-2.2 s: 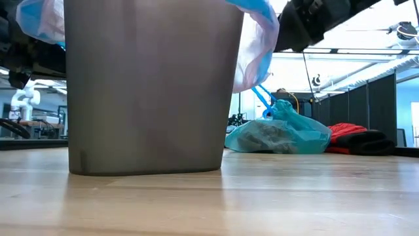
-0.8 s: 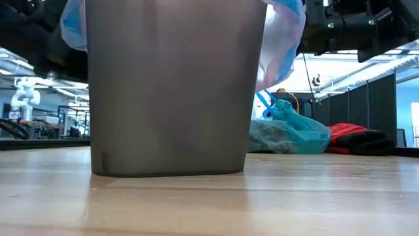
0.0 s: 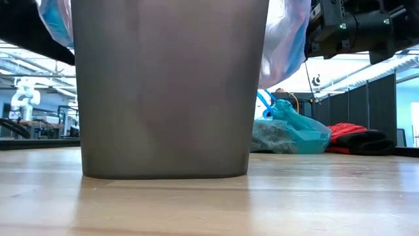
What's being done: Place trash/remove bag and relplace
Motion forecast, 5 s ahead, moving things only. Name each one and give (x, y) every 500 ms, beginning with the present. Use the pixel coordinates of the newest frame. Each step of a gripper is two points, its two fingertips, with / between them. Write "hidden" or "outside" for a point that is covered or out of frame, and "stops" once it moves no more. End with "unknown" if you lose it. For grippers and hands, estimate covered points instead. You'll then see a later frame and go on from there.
gray trash bin: (168, 83) (168, 83) (155, 84) (142, 85) (133, 85) stops
white trash bag with blue drawstring: (181, 25) (181, 25) (169, 28) (156, 31) (147, 33) (148, 32) (149, 32) (146, 34) stops
robot's left gripper: (76, 63)/(76, 63) (84, 28)/(84, 28) (99, 58)/(99, 58) (101, 87)/(101, 87) (97, 98)/(97, 98) (95, 99)/(95, 99) (89, 96)/(89, 96) (45, 59)/(45, 59) (67, 32)/(67, 32) (80, 58)/(80, 58) (81, 88)/(81, 88)
robot's right gripper: (240, 44)/(240, 44) (239, 42)/(239, 42) (237, 29)/(237, 29) (224, 84)/(224, 84) (230, 77)/(230, 77) (248, 30)/(248, 30) (249, 85)/(249, 85) (271, 55)/(271, 55) outside (245, 41)/(245, 41) (246, 93)/(246, 93)

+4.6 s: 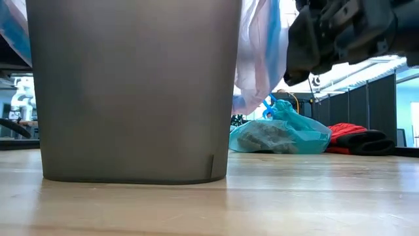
gray trash bin: (134, 86) (134, 86) (134, 86) (134, 86) (132, 86) (133, 86) (140, 86) (147, 86) (151, 87) (146, 87) (143, 87)
white trash bag with blue drawstring: (145, 34) (145, 36) (145, 36) (145, 36) (145, 36) (147, 36) (153, 36) (159, 37) (162, 37) (157, 38) (156, 39)
robot's left gripper: (79, 64)/(79, 64) (78, 93)/(78, 93) (61, 63)/(61, 63) (75, 38)/(75, 38) (94, 63)/(94, 63) (98, 87)/(98, 87) (82, 67)/(82, 67) (71, 14)/(71, 14) (91, 56)/(91, 56) (91, 75)/(91, 75) (80, 92)/(80, 92)
robot's right gripper: (243, 53)/(243, 53) (249, 100)/(249, 100) (264, 64)/(264, 64) outside (238, 34)/(238, 34) (236, 69)/(236, 69) (250, 84)/(250, 84) (264, 30)/(264, 30) (244, 32)/(244, 32) (233, 70)/(233, 70) (243, 106)/(243, 106)

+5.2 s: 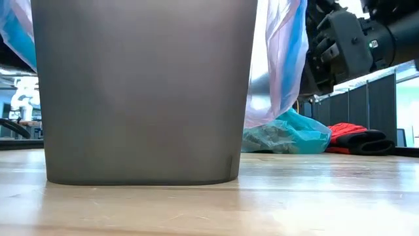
gray trash bin: (143, 87) (143, 87) (143, 87) (143, 87) (143, 87) (184, 89) (195, 90) (204, 92) stops
white trash bag with blue drawstring: (156, 39) (156, 39) (156, 39) (156, 39) (156, 39) (197, 39) (209, 37) (218, 36) stops
robot's left gripper: (73, 78)/(73, 78) (77, 22)/(77, 22) (90, 72)/(90, 72) (86, 83)/(86, 83) (111, 82)/(111, 82) (135, 71)/(135, 71) stops
robot's right gripper: (247, 90)/(247, 90) (250, 40)/(250, 40) (243, 57)/(243, 57) (269, 0)/(269, 0) outside outside (180, 49)/(180, 49) (177, 27)/(177, 27) (164, 1)/(164, 1) (172, 32)/(172, 32) (180, 9)/(180, 9)

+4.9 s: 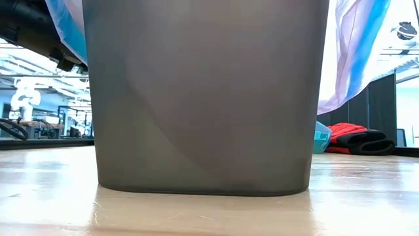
gray trash bin: (206, 92) (198, 90) (204, 90) (207, 91) (207, 91) (208, 90) (201, 88) (203, 88) (212, 89) (215, 89) (246, 88)
white trash bag with blue drawstring: (220, 35) (211, 35) (216, 35) (220, 34) (219, 31) (218, 29) (210, 31) (212, 31) (221, 31) (224, 31) (255, 29)
robot's left gripper: (136, 73)/(136, 73) (136, 74)/(136, 74) (136, 74)/(136, 74) (136, 74)/(136, 74) (135, 74)/(135, 74) (136, 74)/(136, 74) (134, 69)/(134, 69) (138, 58)/(138, 58) (148, 89)/(148, 89) (118, 37)/(118, 37) (158, 60)/(158, 60)
robot's right gripper: outside (174, 66)/(174, 66) (165, 24)/(165, 24) (164, 44)/(164, 44) (171, 90)/(171, 90) (172, 12)/(172, 12) (182, 86)/(182, 86) (183, 102)/(183, 102) (186, 99)/(186, 99) (191, 100)/(191, 100) (200, 102)/(200, 102)

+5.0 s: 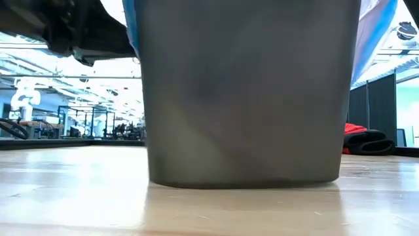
gray trash bin: (245, 88) (249, 84) (254, 86) (245, 87) (246, 87) (247, 88) (244, 88) (239, 88) stops
robot's left gripper: (156, 57)/(156, 57) (158, 73)/(158, 73) (159, 67)/(159, 67) (158, 66)/(158, 66) (158, 65)/(158, 65) (143, 41)/(143, 41) (144, 26)/(144, 26) (144, 29)/(144, 29) (144, 30)/(144, 30) (146, 34)/(146, 34) (132, 30)/(132, 30)
robot's right gripper: (199, 101)/(199, 101) (198, 129)/(198, 129) (198, 67)/(198, 67) (211, 112)/(211, 112) (210, 64)/(210, 64) (228, 80)/(228, 80) (219, 39)/(219, 39) (220, 72)/(220, 72) (213, 18)/(213, 18) outside outside

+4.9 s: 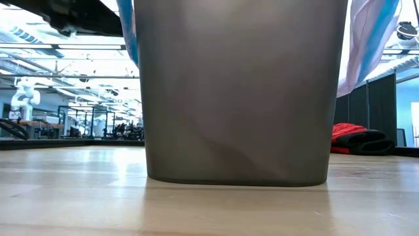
gray trash bin: (239, 88) (239, 88) (233, 86) (227, 83) (231, 79) (218, 78) (212, 78) stops
white trash bag with blue drawstring: (251, 33) (251, 33) (245, 34) (239, 35) (240, 39) (226, 40) (221, 38) stops
robot's left gripper: (136, 32)/(136, 32) (115, 18)/(115, 18) (147, 29)/(147, 29) (165, 51)/(165, 51) (170, 69)/(170, 69) (166, 78)/(166, 78) (162, 78)/(162, 78) (141, 36)/(141, 36) (123, 59)/(123, 59) (142, 63)/(142, 63) (122, 78)/(122, 78)
robot's right gripper: outside outside (310, 38)/(310, 38) (282, 53)/(282, 53) (262, 70)/(262, 70) (260, 71)/(260, 71) (261, 72)/(261, 72) (282, 58)/(282, 58) (321, 47)/(321, 47) (320, 36)/(320, 36) (317, 46)/(317, 46)

